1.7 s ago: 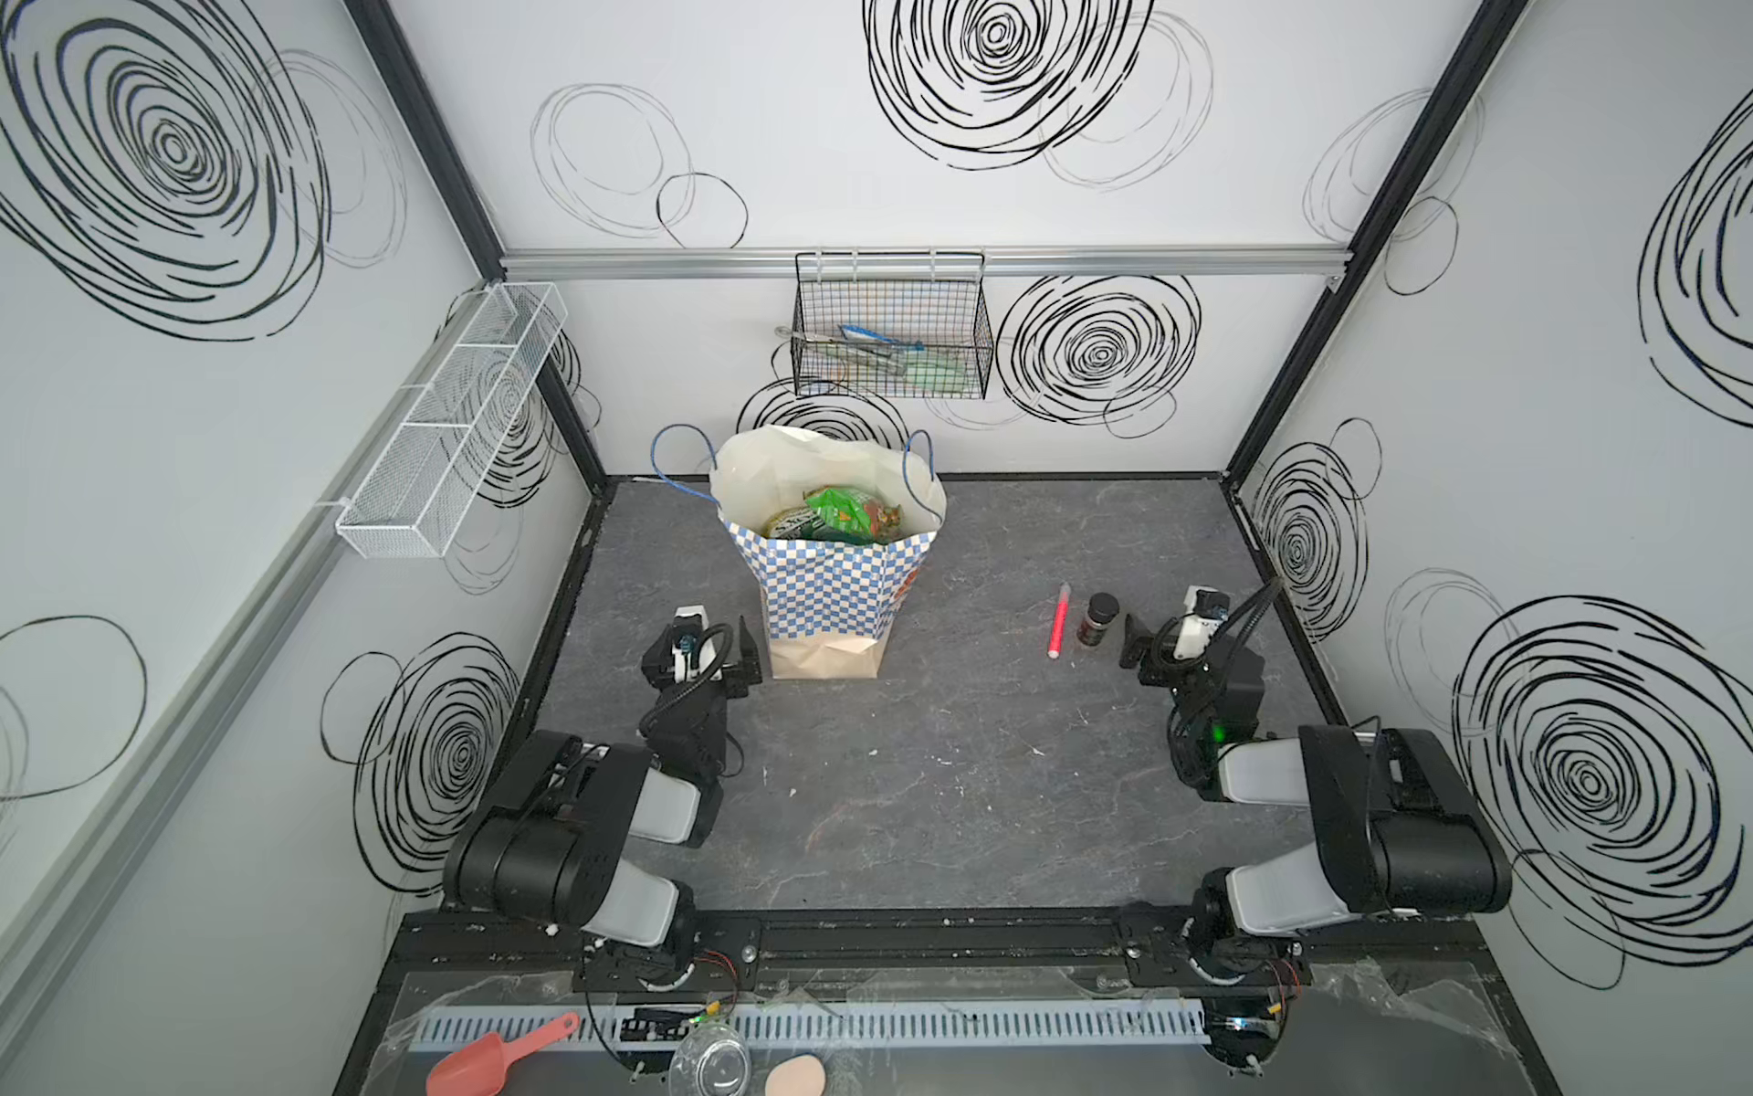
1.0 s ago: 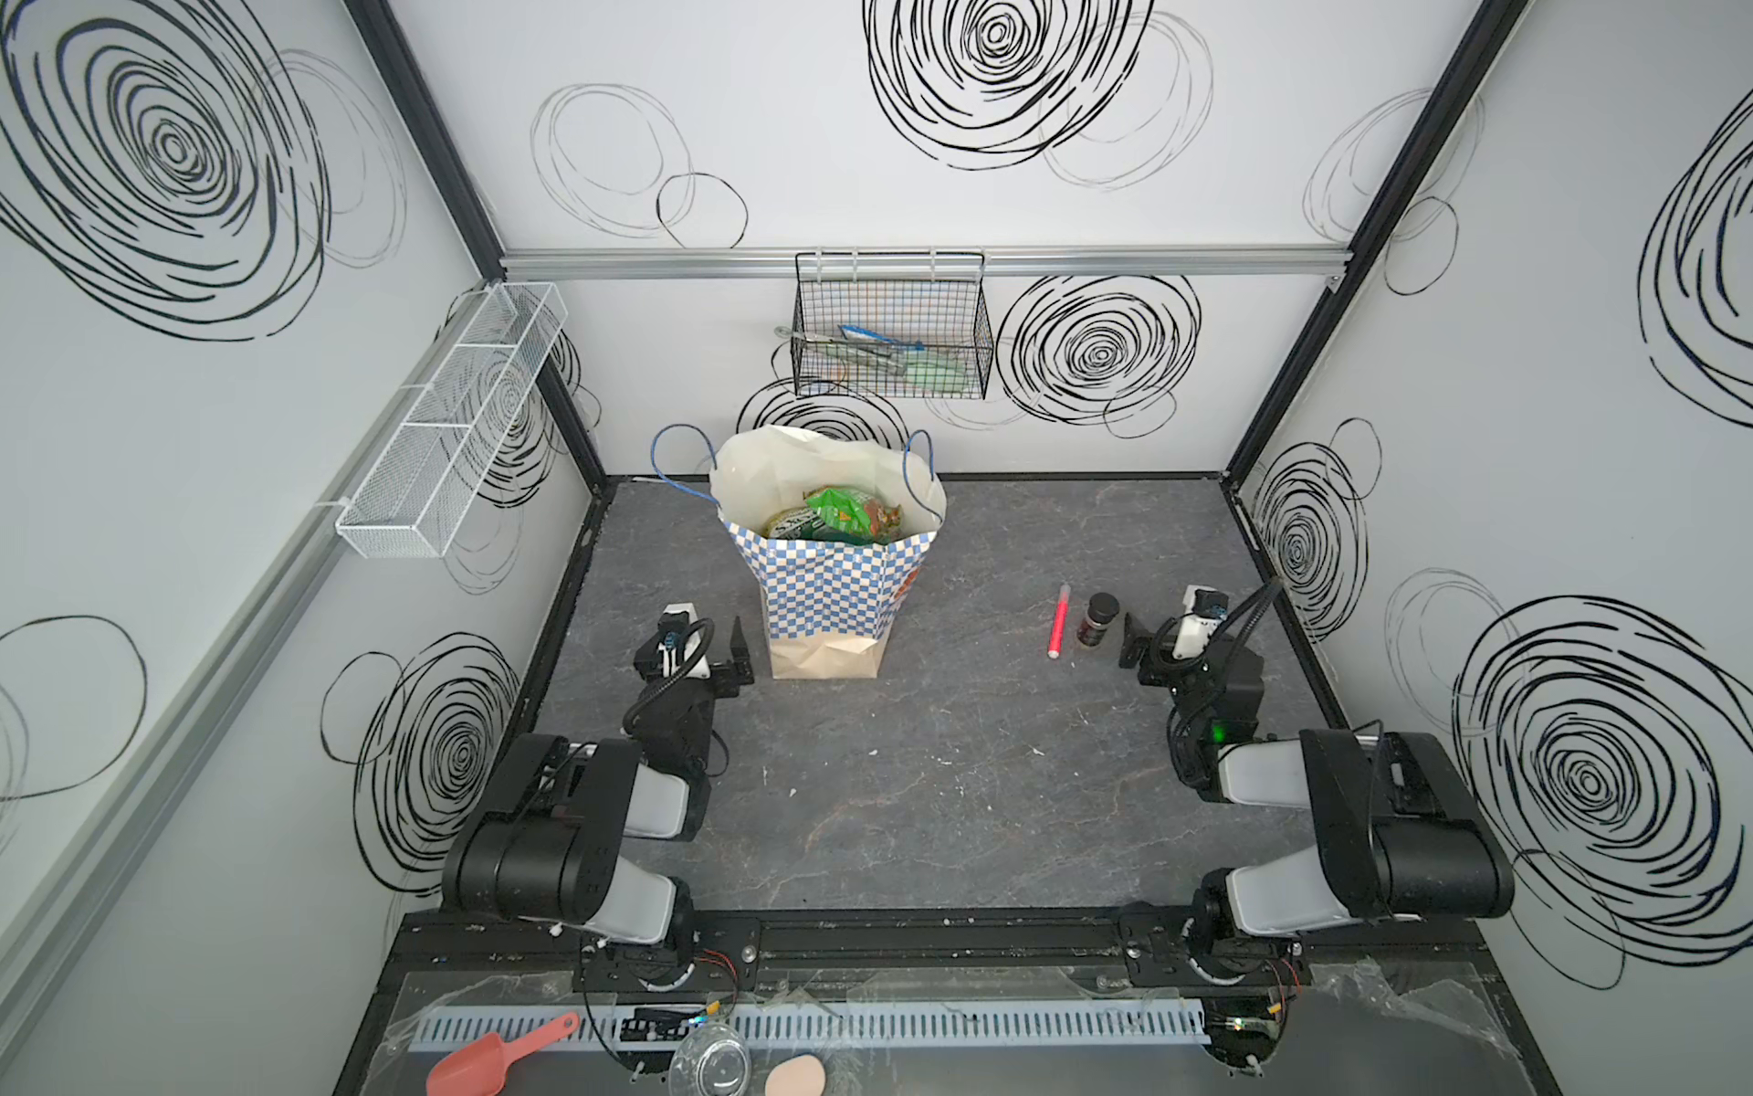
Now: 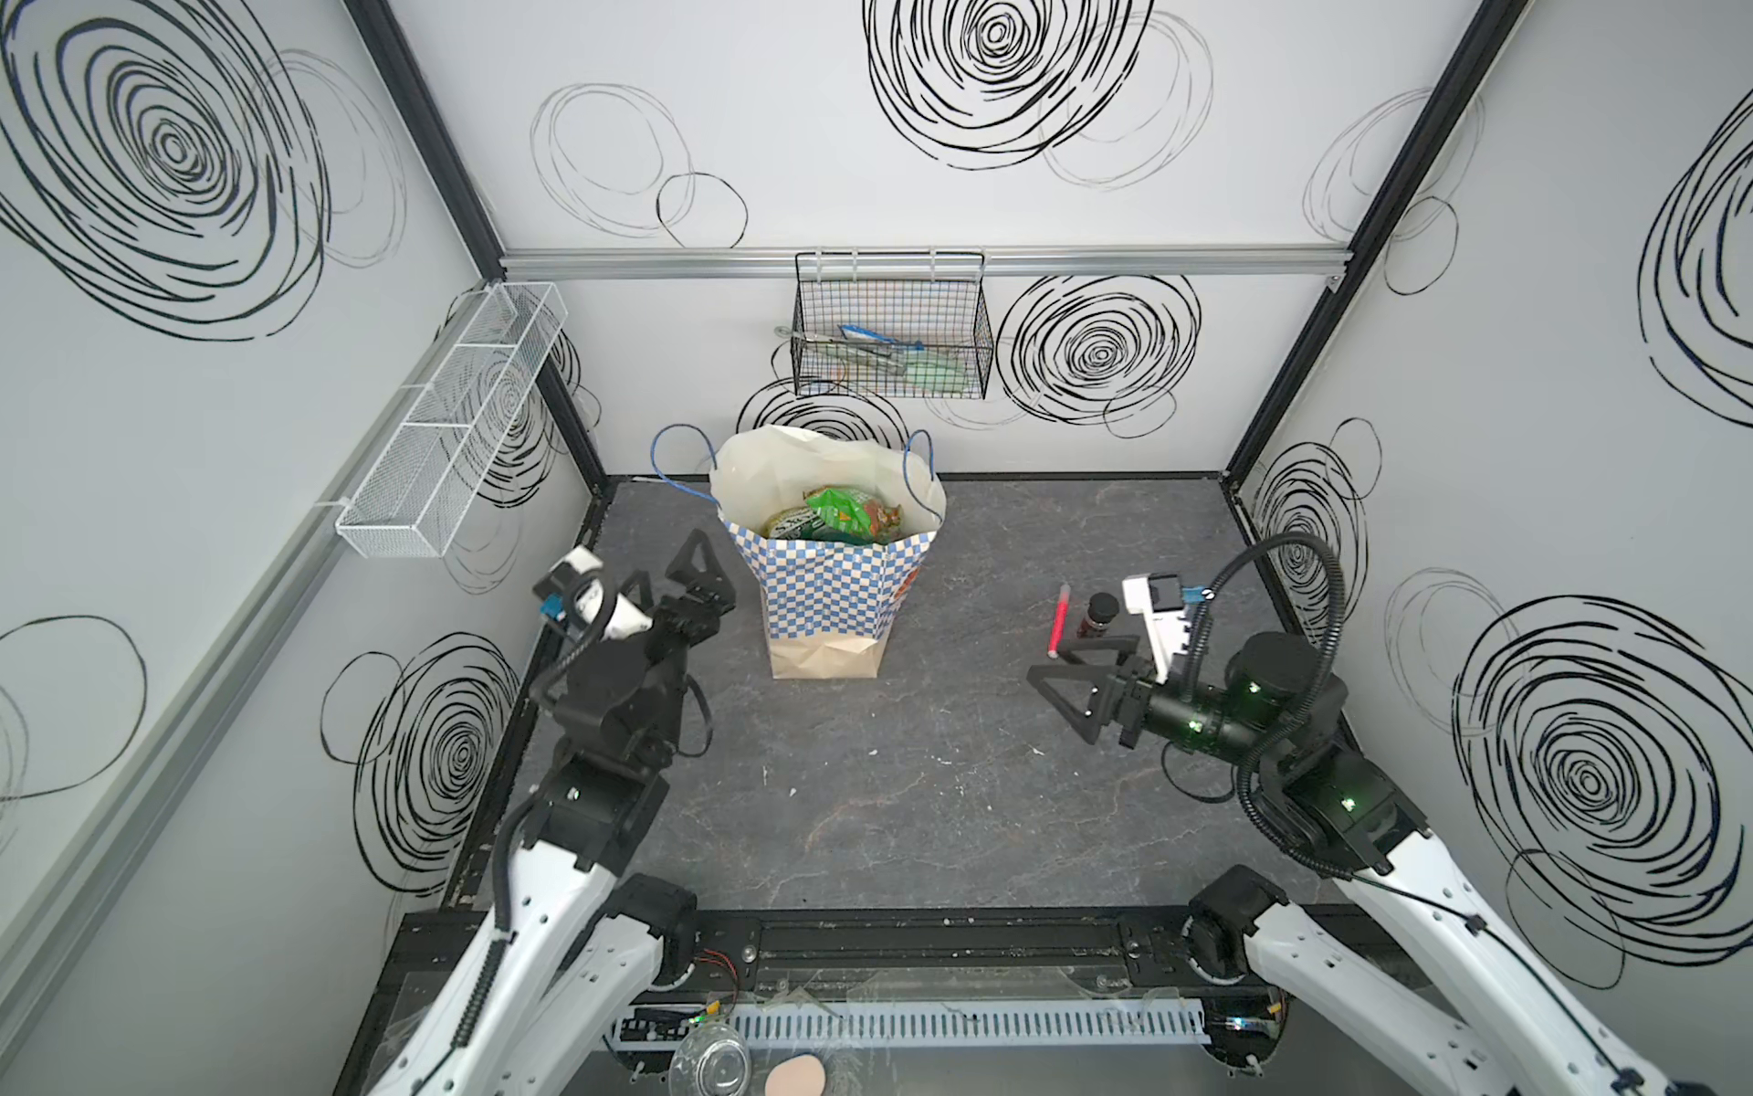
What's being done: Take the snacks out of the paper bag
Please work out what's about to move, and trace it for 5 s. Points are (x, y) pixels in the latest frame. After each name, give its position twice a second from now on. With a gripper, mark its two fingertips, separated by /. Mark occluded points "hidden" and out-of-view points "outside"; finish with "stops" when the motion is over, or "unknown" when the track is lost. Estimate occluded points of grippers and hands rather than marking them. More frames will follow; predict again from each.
green and orange snack packet: (849, 515) (849, 515) (852, 516) (858, 518) (859, 507) (857, 481) (855, 455) (852, 427) (883, 560) (914, 680) (937, 694)
robot's left gripper: (650, 571)/(705, 534) (819, 404)/(893, 404) (818, 529)/(878, 538) (817, 550)/(875, 557) (839, 554)/(862, 557) (836, 546)/(848, 548) (826, 480)/(835, 481) (820, 459)/(826, 460) (869, 561)/(870, 562) (897, 715)/(897, 715) (919, 742)/(920, 742)
robot's right gripper: (1029, 673)/(1054, 647) (918, 788)/(959, 737) (971, 794)/(1008, 752) (973, 781)/(1018, 743) (1001, 738)/(1050, 709) (1024, 700)/(1074, 673) (1031, 677)/(1083, 652) (1031, 677)/(1082, 652) (1047, 682)/(1094, 658) (1033, 737)/(1080, 716) (1014, 779)/(1060, 760)

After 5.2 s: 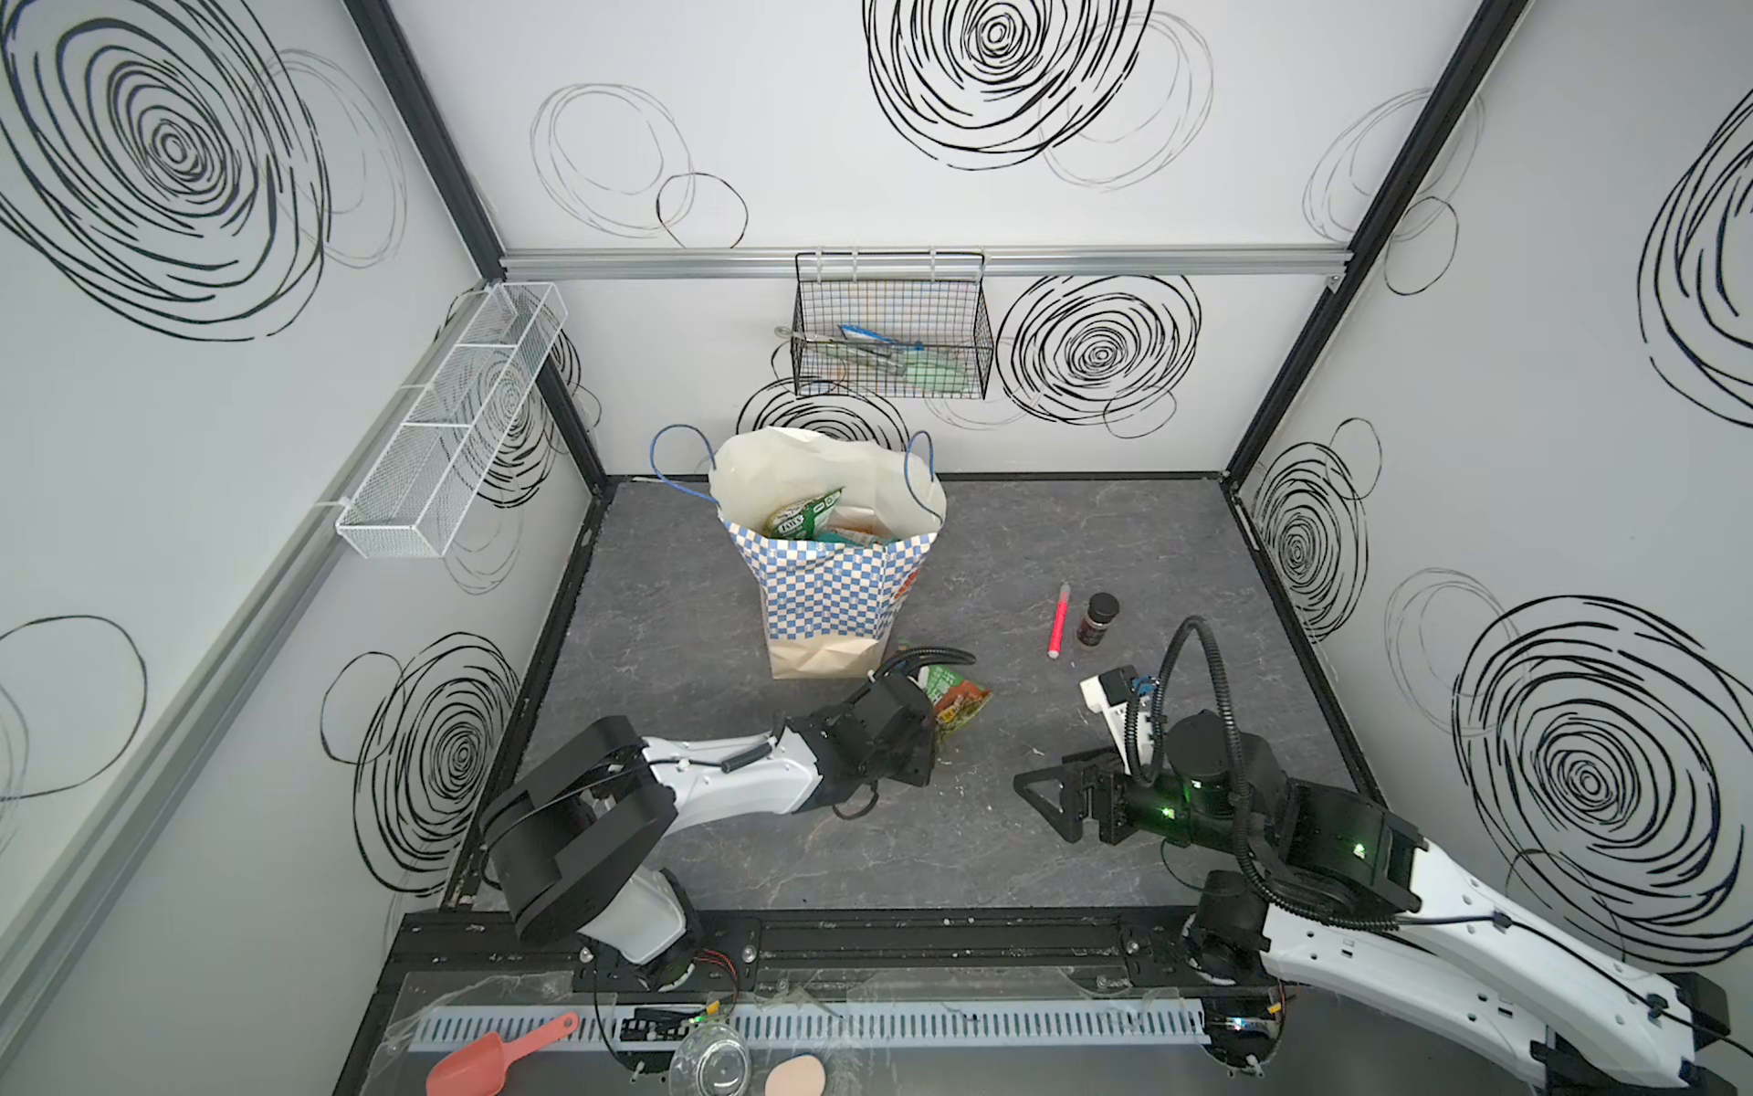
robot's left gripper: (920, 741)/(932, 744) (912, 701)/(946, 709) (819, 522)/(883, 523) (807, 468)/(870, 473) (805, 489)/(861, 495) (805, 532)/(857, 538) (798, 562)/(849, 569) (802, 569)/(847, 577) (819, 566)/(827, 567) (811, 547)/(819, 547) (802, 494)/(811, 495)
robot's right gripper: (1016, 780)/(1062, 762) (1017, 778)/(1062, 760) (1025, 762)/(1069, 745) (984, 638)/(1043, 613) (964, 522)/(1023, 498) (939, 536)/(992, 509) (938, 563)/(990, 539) (942, 571)/(994, 546) (945, 573)/(996, 549) stops

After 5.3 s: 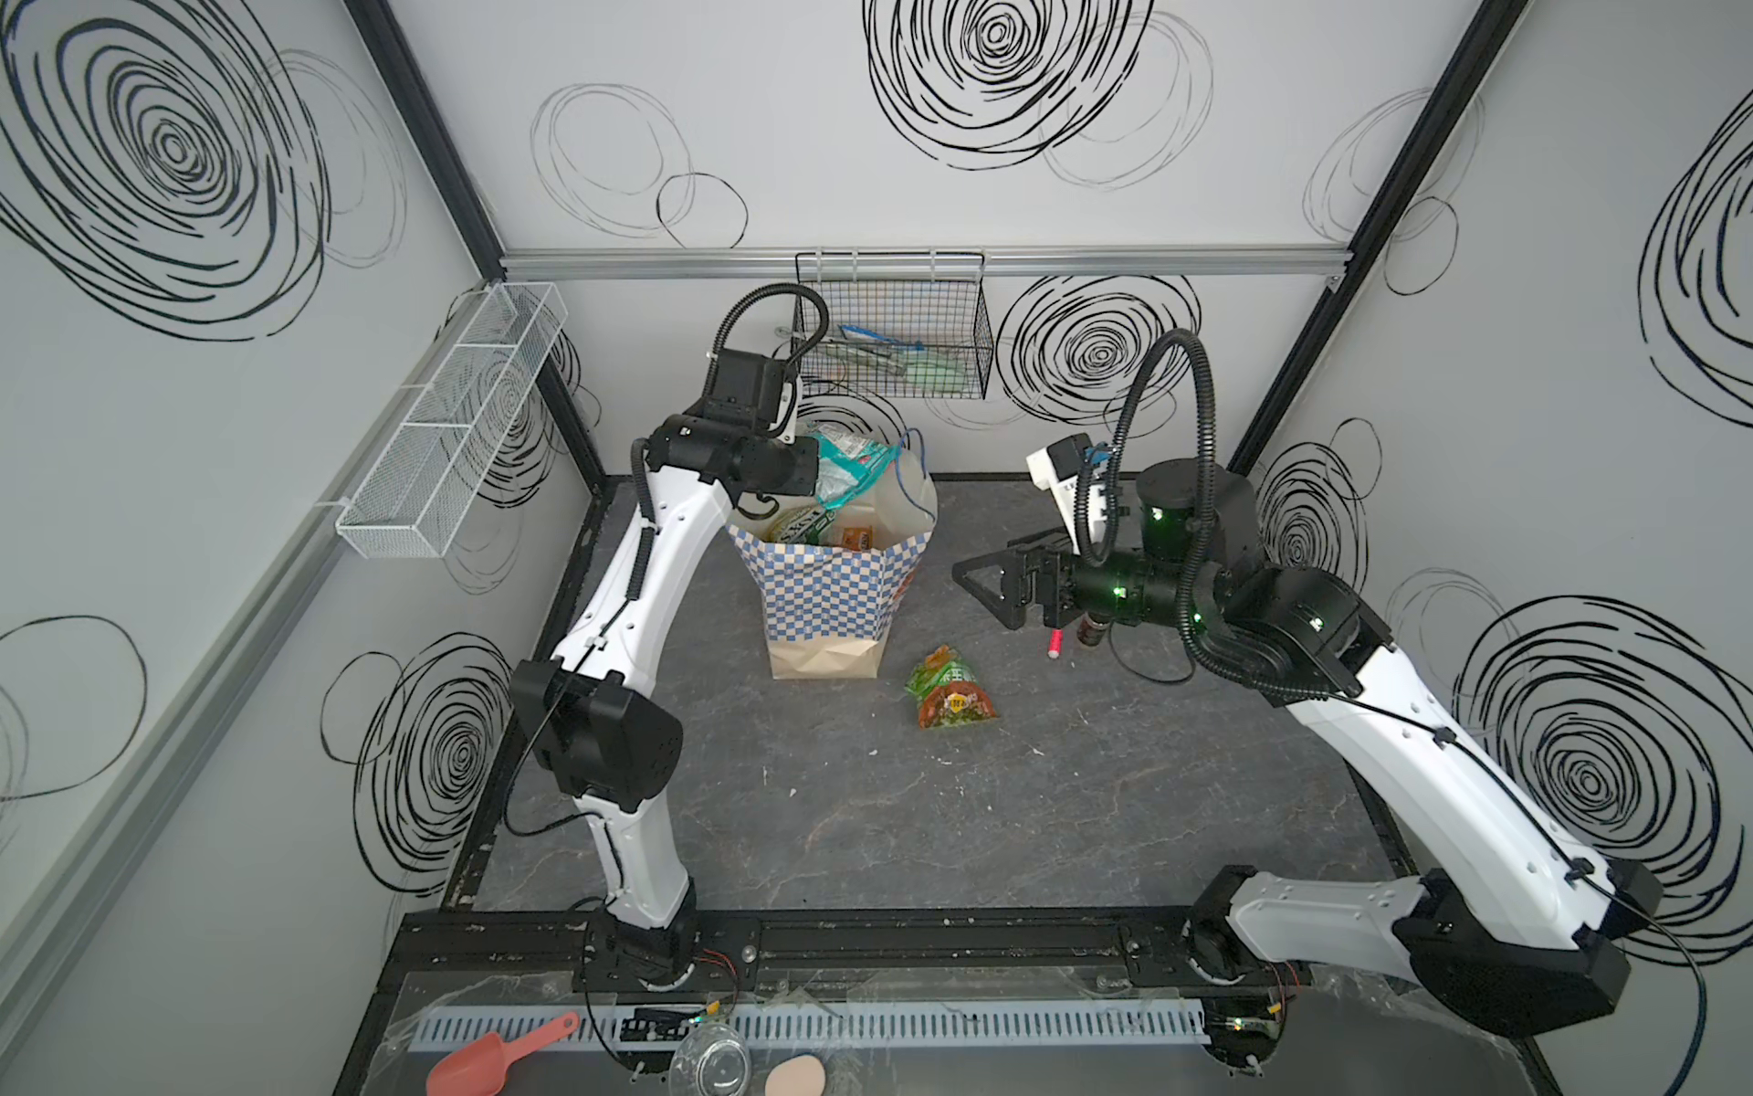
teal snack packet: (852, 474) (855, 451) (963, 495) (1043, 619) (1039, 688) (1035, 720) stops
robot's left gripper: (796, 470)/(805, 470) (792, 459)/(802, 459) (883, 460)/(895, 462) (1000, 606)/(1009, 610) (1004, 677)/(1012, 682) (1003, 699)/(1014, 707) (1007, 650)/(1046, 673) (940, 493)/(1001, 513) (800, 448)/(863, 452) (798, 489)/(852, 495) (805, 540)/(855, 550)
robot's right gripper: (956, 572)/(1007, 548) (967, 564)/(1019, 540) (1011, 600)/(1063, 571) (1066, 664)/(1120, 640) (1064, 696)/(1126, 680) (1063, 720)/(1122, 706) (1059, 711)/(1116, 698) (1045, 671)/(1099, 657) (1010, 656)/(1063, 641) (955, 603)/(1011, 581) (956, 610)/(1011, 586)

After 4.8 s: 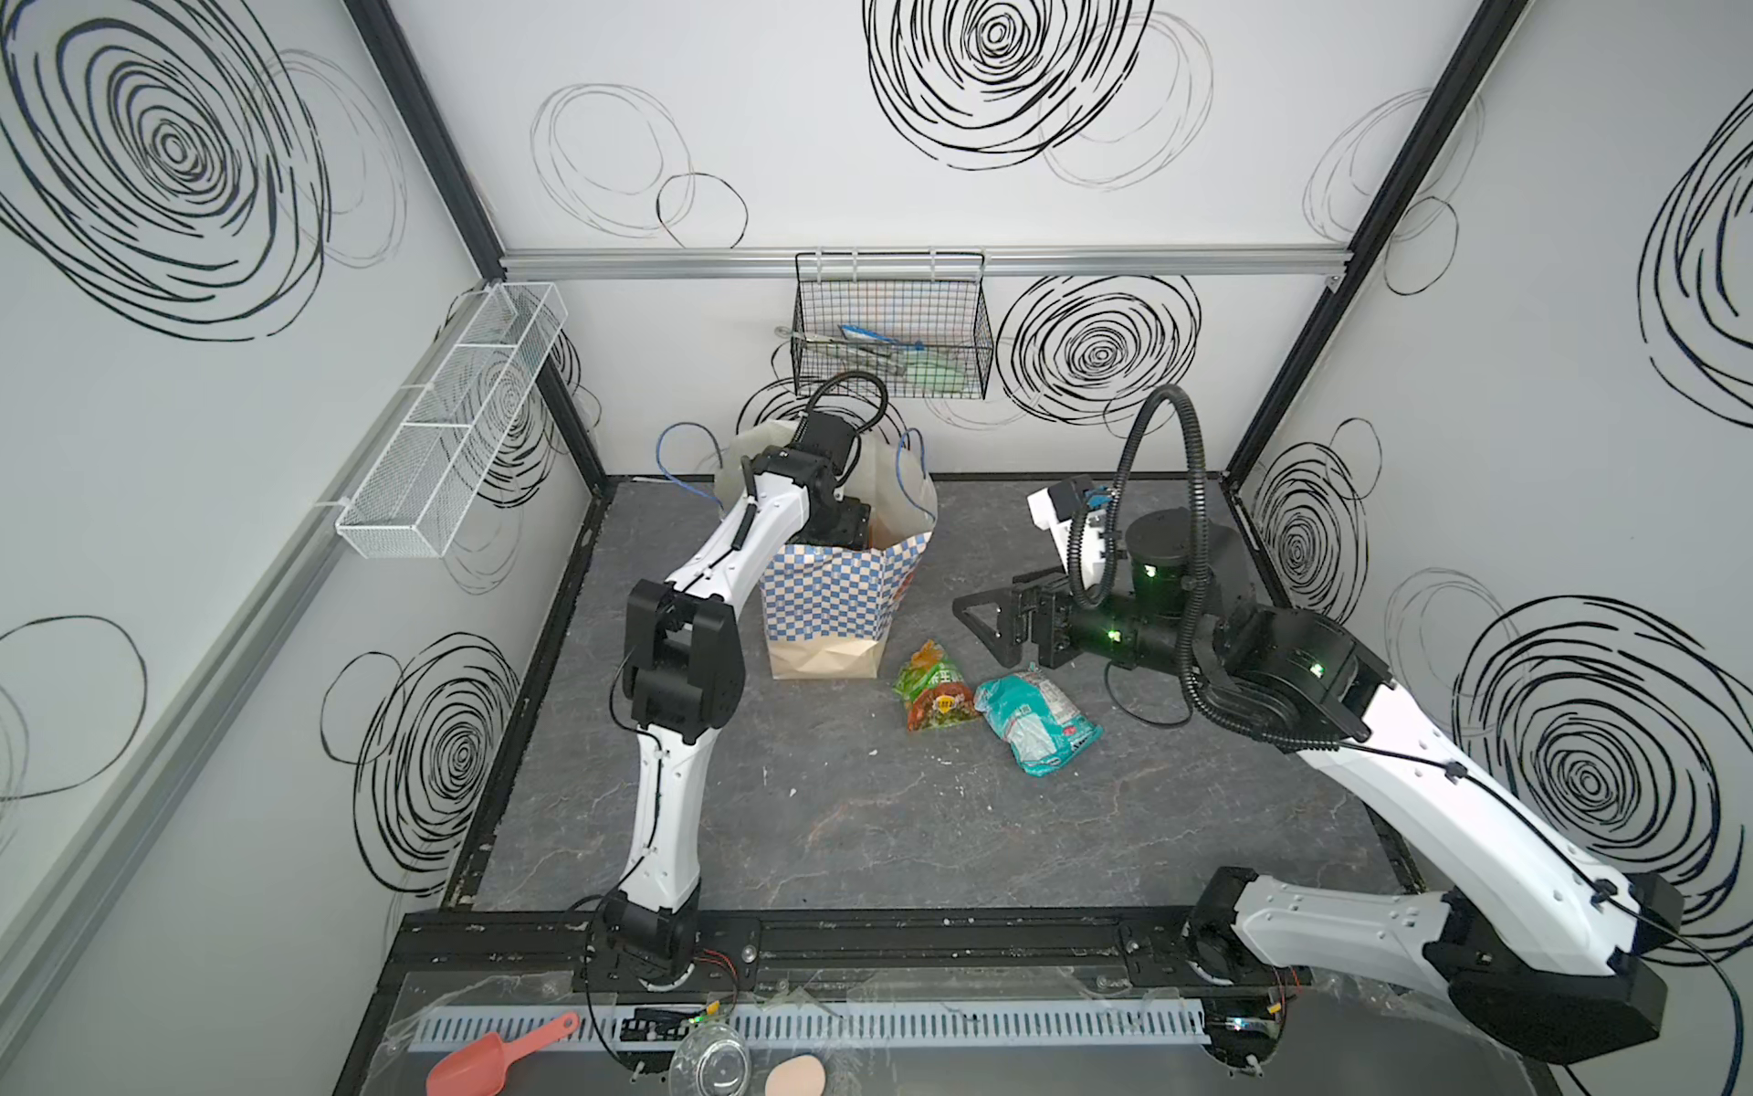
green and white snack packet: hidden hidden hidden hidden hidden hidden hidden (797, 459) (807, 404) (996, 474) (1021, 591)
robot's left gripper: (805, 529)/(856, 538) (794, 549)/(845, 559) (786, 564)/(836, 573) (802, 564)/(813, 566) (806, 563)/(816, 564) (804, 535)/(814, 536) (799, 506)/(810, 507) (795, 479)/(807, 479) (807, 443)/(819, 444) (996, 519)/(1011, 525) (1016, 614)/(1027, 621)
robot's right gripper: (956, 607)/(1012, 584) (952, 623)/(1006, 599) (949, 626)/(1002, 601) (954, 627)/(1008, 602) (957, 625)/(1010, 600) (958, 623)/(1012, 598) (957, 622)/(1010, 597) (956, 623)/(1010, 598) (974, 612)/(1029, 587) (1060, 645)/(1115, 624) (1138, 701)/(1189, 691)

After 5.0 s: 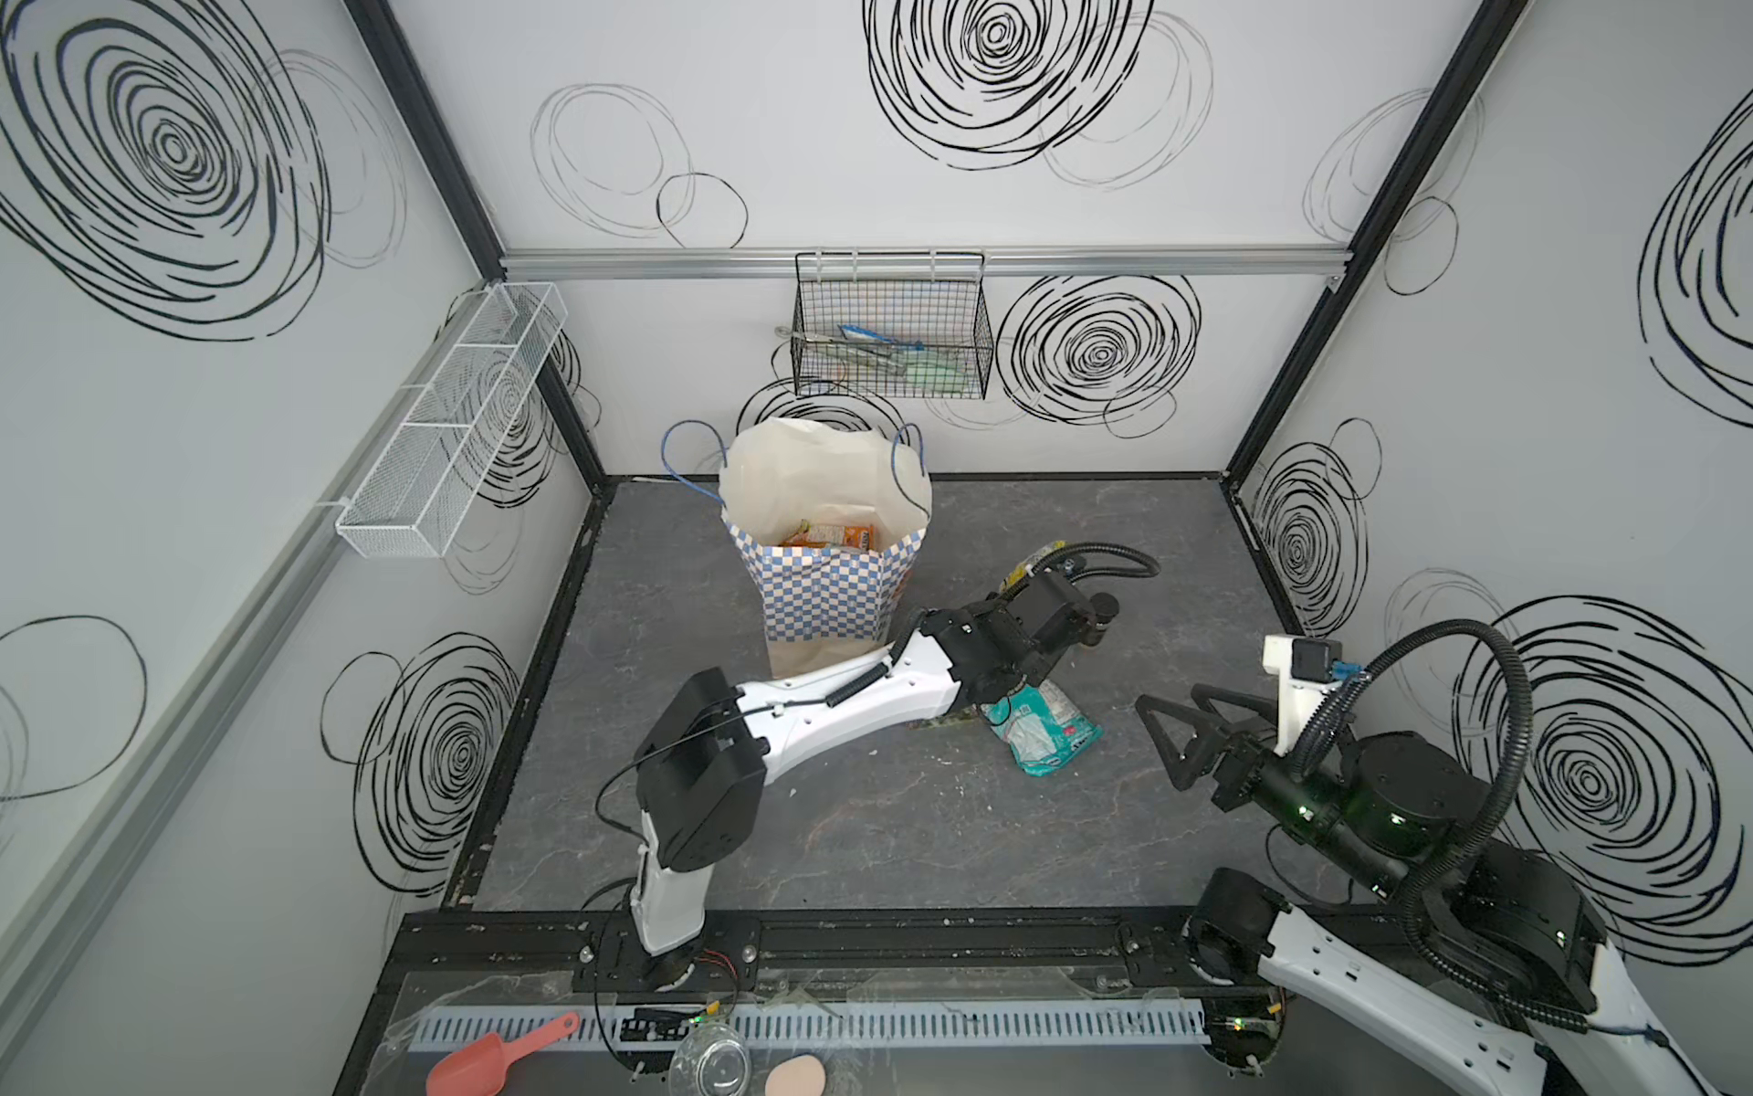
green and orange snack packet: (934, 690) (929, 692) (919, 692) (915, 690) (910, 694) (904, 697) stops
green and white snack packet: (1024, 589) (990, 614) (977, 631) (967, 638) (951, 641) (935, 643) stops
robot's left gripper: (1021, 613)/(1031, 620) (983, 628)/(992, 634) (990, 620)/(1015, 637) (981, 500)/(1019, 512) (794, 409)/(839, 406) (804, 477)/(843, 478) (812, 537)/(852, 541) (800, 553)/(853, 560) (799, 562)/(852, 571) (808, 567)/(846, 573) (807, 578)/(841, 584)
robot's right gripper: (1138, 699)/(1189, 689) (1130, 718)/(1178, 711) (1097, 723)/(1150, 712) (1095, 725)/(1146, 707) (1039, 702)/(1095, 682) (1011, 685)/(1071, 665) (999, 676)/(1058, 657) (1002, 676)/(1060, 657) (1005, 676)/(1063, 657) (1007, 676)/(1064, 659) (990, 649)/(1048, 632)

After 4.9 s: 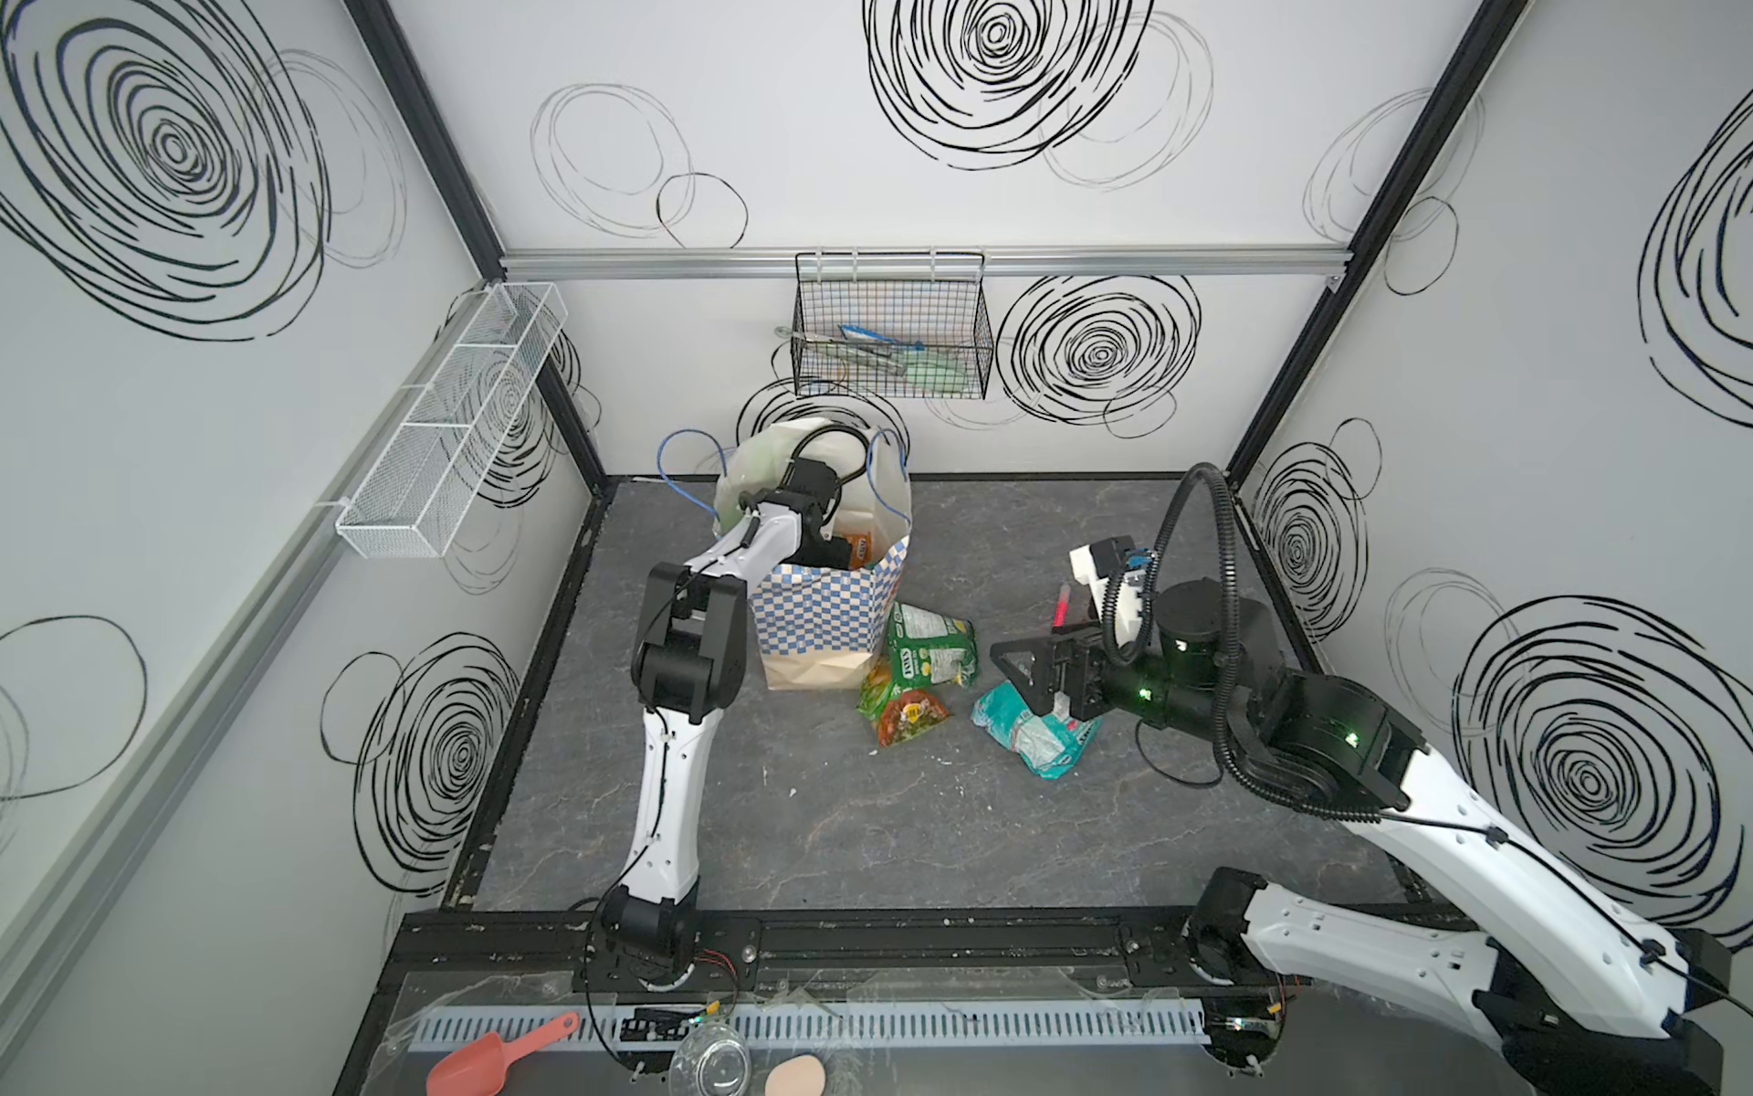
teal snack packet: hidden hidden hidden (821, 555) (813, 542) (809, 533) (803, 503) (784, 442) (866, 395) (1014, 530) (981, 699)
robot's left gripper: (807, 576)/(842, 581) (816, 576)/(824, 577) (808, 565)/(814, 566) (805, 522)/(806, 523) (804, 495)/(804, 495) (803, 481)/(804, 481) (800, 462)/(800, 462) (770, 386)/(771, 386) (825, 324)/(826, 324) (1007, 468)/(1007, 468) (990, 649)/(990, 650)
robot's right gripper: (994, 650)/(1051, 633) (985, 648)/(1042, 630) (986, 647)/(1042, 629) (986, 647)/(1042, 629) (986, 646)/(1042, 628) (986, 643)/(1042, 624) (987, 643)/(1042, 624) (987, 643)/(1042, 625) (995, 644)/(1049, 625) (1044, 683)/(1097, 667) (1072, 707)/(1129, 697)

